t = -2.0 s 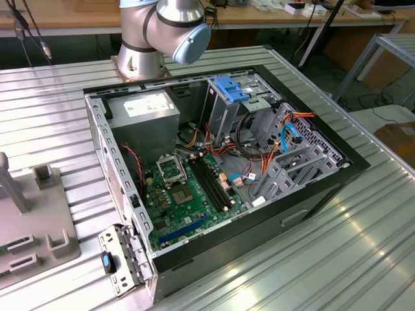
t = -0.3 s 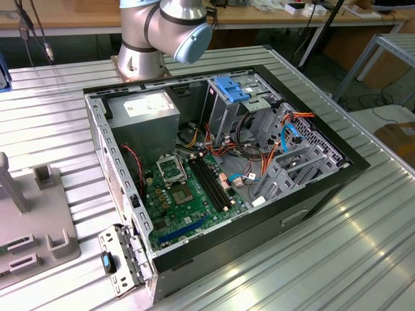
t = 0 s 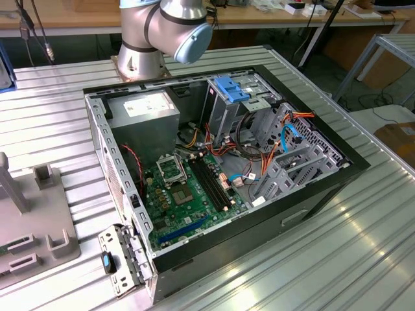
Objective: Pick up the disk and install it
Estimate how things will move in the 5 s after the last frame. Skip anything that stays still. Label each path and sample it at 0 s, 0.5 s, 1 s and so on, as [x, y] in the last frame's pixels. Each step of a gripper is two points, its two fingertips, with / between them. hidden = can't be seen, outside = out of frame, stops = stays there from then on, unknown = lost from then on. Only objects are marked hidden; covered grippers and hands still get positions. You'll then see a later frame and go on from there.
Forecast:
hard disk in blue caddy: [6, 66] [9, 54] [13, 47] [16, 42] [21, 41] [27, 40] [34, 39] [47, 38] [61, 37] [69, 37] [73, 36]

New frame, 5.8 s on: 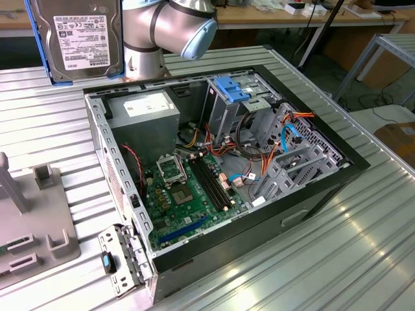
hard disk in blue caddy: [79, 36] [87, 35] [96, 35] [104, 34] [108, 34] [113, 34] [118, 33] [124, 33] [142, 31] [153, 31] [160, 31]

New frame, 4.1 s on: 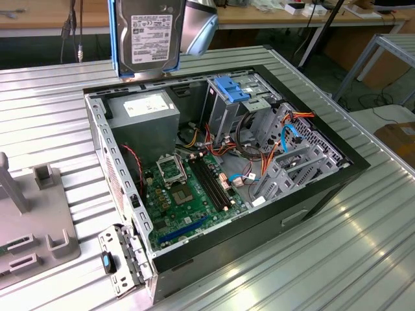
hard disk in blue caddy: [147, 31] [154, 31] [160, 31] [162, 33] [164, 34] [169, 38] [174, 42] [179, 47] [186, 55] [195, 64] [203, 74]
gripper: outside outside outside/[152, 0] outside/[154, 3] outside/[155, 4] outside/[158, 8] [157, 7]/[166, 17] [161, 12]/[170, 22] [170, 23]/[180, 34] [178, 32]/[188, 44] [187, 44]/[199, 57]

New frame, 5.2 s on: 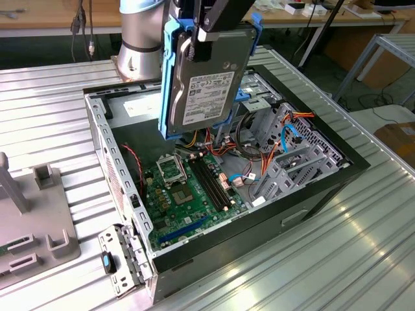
hard disk in blue caddy: [206, 78] [216, 86] [235, 89] [265, 86] [273, 85] [280, 84] [288, 83] [294, 82] [294, 82] [294, 82] [297, 82]
gripper: [190, 48]/[202, 61] [198, 57]/[210, 71] [227, 57]/[240, 70] [262, 54]/[276, 66] [263, 54]/[277, 66] [271, 53]/[284, 65] [286, 52]/[299, 63] [289, 51]/[302, 63] [289, 51]/[303, 63] [289, 51]/[303, 62] [292, 53]/[306, 65]

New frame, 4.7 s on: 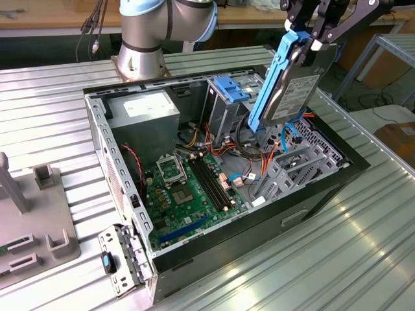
hard disk in blue caddy: [294, 82] [299, 82] [305, 85] [315, 96] [326, 108] [325, 112] [324, 116] [323, 120] [322, 124] [320, 125] [318, 127]
gripper: [290, 52]/[304, 63] [295, 54]/[309, 65] [303, 55]/[317, 66] [319, 66]/[334, 78] [330, 77]/[344, 89] [330, 83]/[344, 95] [329, 89]/[343, 100] [326, 94]/[340, 106] [324, 98]/[337, 110] [322, 100]/[335, 111] [319, 101]/[332, 112]

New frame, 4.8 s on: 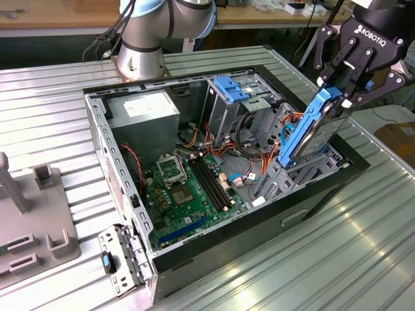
hard disk in blue caddy: [318, 126] [316, 127] [315, 129] [314, 128] [315, 128] [316, 127] [315, 128] [312, 133] [309, 138] [307, 143] [305, 146]
gripper: [320, 101]/[333, 112] [318, 101]/[331, 112] [316, 104]/[329, 115] [318, 102]/[330, 113] [318, 101]/[331, 112] [318, 101]/[331, 112] [317, 102]/[330, 114] [315, 107]/[327, 118] [310, 115]/[322, 126] [306, 122]/[318, 133] [302, 129]/[313, 140]

